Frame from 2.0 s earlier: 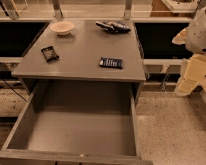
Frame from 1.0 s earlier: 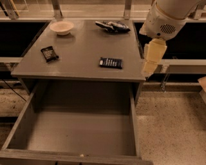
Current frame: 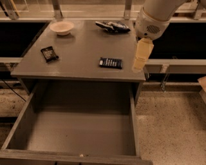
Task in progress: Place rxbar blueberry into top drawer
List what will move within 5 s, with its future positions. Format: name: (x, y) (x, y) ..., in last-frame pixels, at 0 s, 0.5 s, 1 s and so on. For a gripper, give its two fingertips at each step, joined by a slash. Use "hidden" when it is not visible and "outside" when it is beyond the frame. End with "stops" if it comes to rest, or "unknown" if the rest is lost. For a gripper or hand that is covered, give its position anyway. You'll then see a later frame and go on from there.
robot gripper: (136, 71)/(138, 45) (129, 69)/(130, 45) (123, 69)/(124, 45) (118, 69)/(119, 46) (116, 70)/(117, 47) (113, 71)/(114, 49) (113, 71)/(114, 49) (112, 71)/(113, 52) (111, 69)/(111, 55) (110, 68)/(111, 57) (110, 67)/(111, 56)

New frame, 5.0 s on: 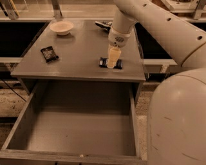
robot gripper: (110, 67)/(111, 56) (111, 65)/(111, 53) (112, 66)/(113, 46) (111, 67)/(112, 45) (110, 69)/(111, 46) (110, 72)/(111, 50) (111, 75)/(112, 53) (111, 75)/(112, 54) (110, 72)/(111, 57) (109, 70)/(109, 60) (108, 69)/(109, 61)

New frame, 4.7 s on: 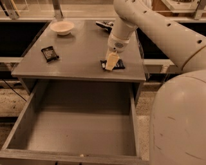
blue rxbar blueberry bar: (113, 65) (112, 65) (117, 60) (124, 54) (132, 53) (132, 65) (130, 74) (127, 81) (124, 86) (113, 96) (104, 104)
robot gripper: (108, 69)/(109, 61) (108, 70)/(109, 61) (113, 65)/(113, 56) (120, 61)/(120, 50) (127, 61)/(127, 49) (128, 74)/(127, 59) (126, 83)/(125, 67) (123, 90)/(122, 74) (121, 94)/(119, 79) (109, 105)/(109, 89) (101, 113)/(100, 98)

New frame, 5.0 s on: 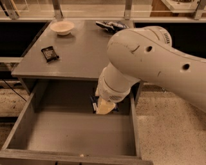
blue rxbar blueberry bar: (104, 104) (103, 105) (101, 109) (98, 113) (95, 118) (95, 121) (94, 125) (93, 129) (92, 131) (91, 133) (92, 133)
robot gripper: (101, 113)/(100, 98) (100, 114)/(100, 99) (98, 117)/(98, 103) (96, 121)/(95, 108) (92, 125)/(92, 113) (93, 128)/(92, 116) (92, 132)/(92, 120) (91, 136)/(90, 124) (89, 138)/(89, 126) (88, 139)/(88, 128) (88, 140)/(88, 129)

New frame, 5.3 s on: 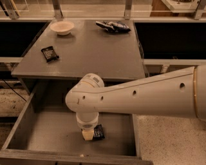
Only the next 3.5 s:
robot gripper: (88, 140)/(88, 129) (88, 140)/(87, 130) (87, 141)/(86, 131) (87, 141)/(85, 131) (87, 141)/(85, 132) (87, 141)/(85, 132) (87, 141)/(85, 132) (86, 154)/(84, 124)

